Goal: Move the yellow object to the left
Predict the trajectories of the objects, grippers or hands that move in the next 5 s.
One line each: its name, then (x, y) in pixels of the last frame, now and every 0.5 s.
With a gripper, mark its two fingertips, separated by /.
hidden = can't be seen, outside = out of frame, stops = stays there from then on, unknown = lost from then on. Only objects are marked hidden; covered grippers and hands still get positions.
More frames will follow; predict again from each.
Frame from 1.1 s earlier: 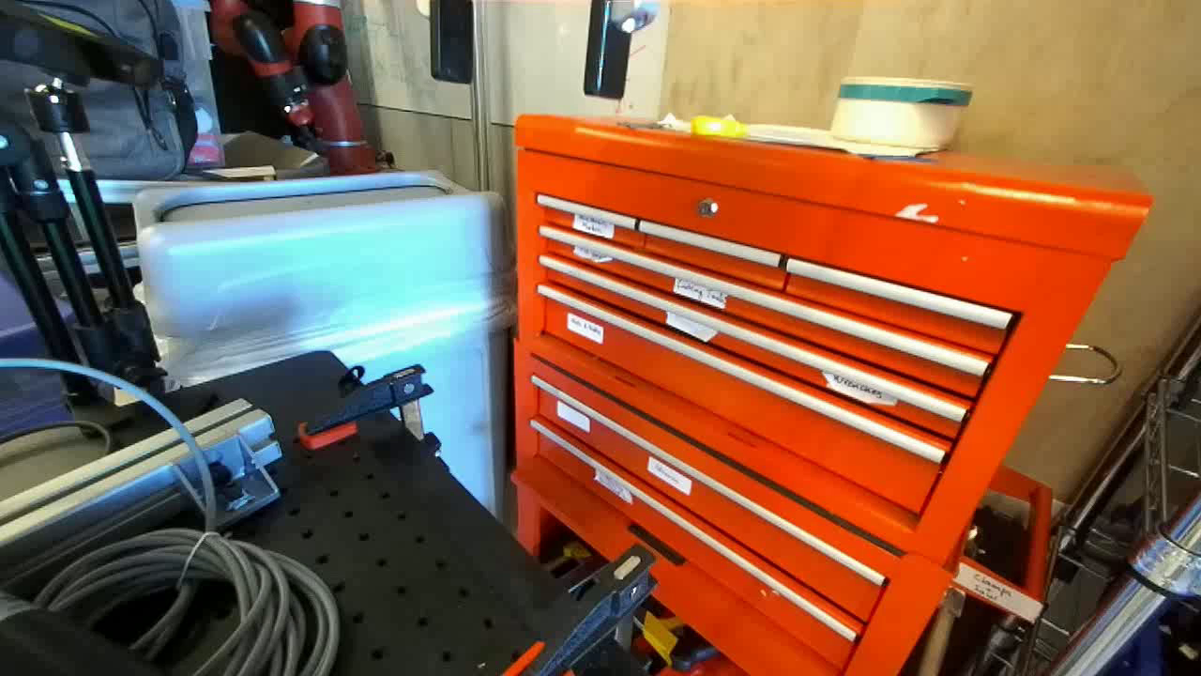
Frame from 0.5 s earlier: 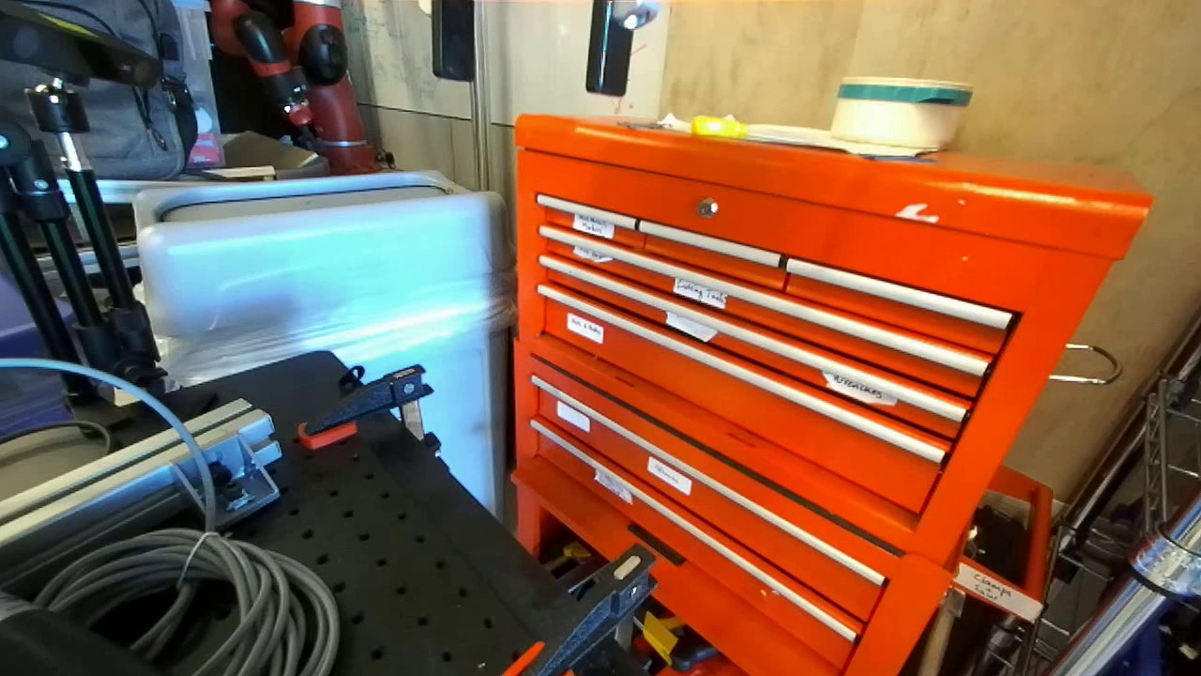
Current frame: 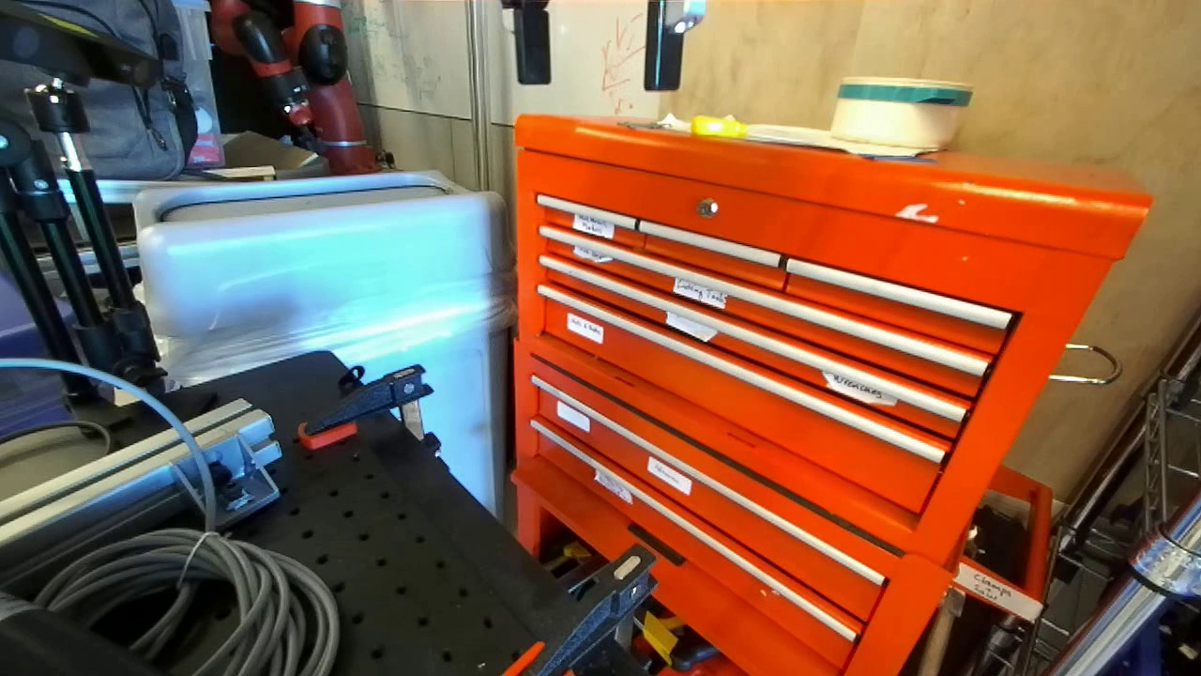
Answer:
yellow-handled tool: (738, 128) (738, 128) (738, 128) (738, 128) (738, 128) (738, 128) (738, 128) (736, 126) (696, 75) (609, 56) (574, 90)
gripper: (662, 98)/(542, 92) (722, 92)/(643, 84) (759, 104)/(699, 89) (760, 112)/(710, 97) (737, 132)/(693, 115) (740, 130)/(696, 114) (731, 138)/(709, 130) (727, 137)/(711, 132) (702, 76)/(688, 71) (597, 57)/(586, 51) (570, 97)/(560, 91)

